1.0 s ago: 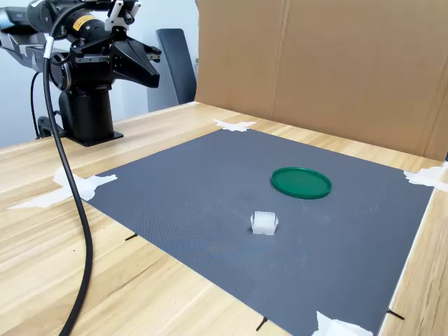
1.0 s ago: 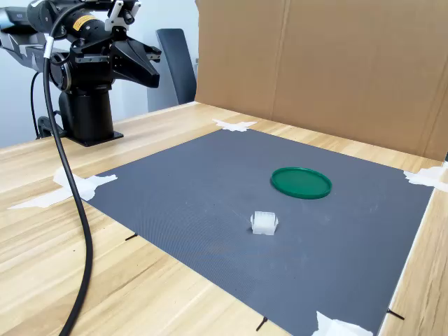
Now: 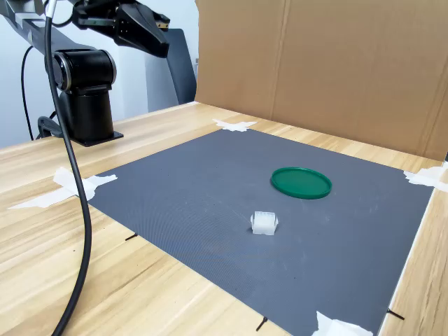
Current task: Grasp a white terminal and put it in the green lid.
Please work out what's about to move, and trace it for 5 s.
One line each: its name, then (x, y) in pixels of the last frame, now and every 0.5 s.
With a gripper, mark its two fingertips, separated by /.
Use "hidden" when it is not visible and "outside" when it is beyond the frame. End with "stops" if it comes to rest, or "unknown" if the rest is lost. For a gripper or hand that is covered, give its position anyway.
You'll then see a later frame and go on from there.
gripper: (167, 54)/(167, 54) (194, 59)/(194, 59) (209, 98)/(206, 99) (222, 102)/(216, 104) (241, 98)/(240, 107) (239, 124)/(239, 140) (255, 137)/(257, 155) (259, 168)/(263, 192) (258, 198)/(261, 226) (260, 212)/(262, 239) (254, 223)/(254, 228)

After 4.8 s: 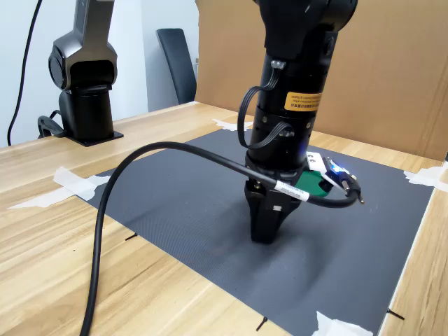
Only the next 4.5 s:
white terminal: hidden hidden (278, 124) (290, 119) (300, 167) (301, 174) stops
gripper: (259, 219)/(260, 238) (257, 206)/(257, 211) (257, 128)/(258, 131) (295, 126)/(297, 127) (299, 169)/(301, 172) (293, 162)/(306, 177) (298, 106)/(309, 108) (284, 2)/(284, 2) outside (147, 76)/(147, 76)

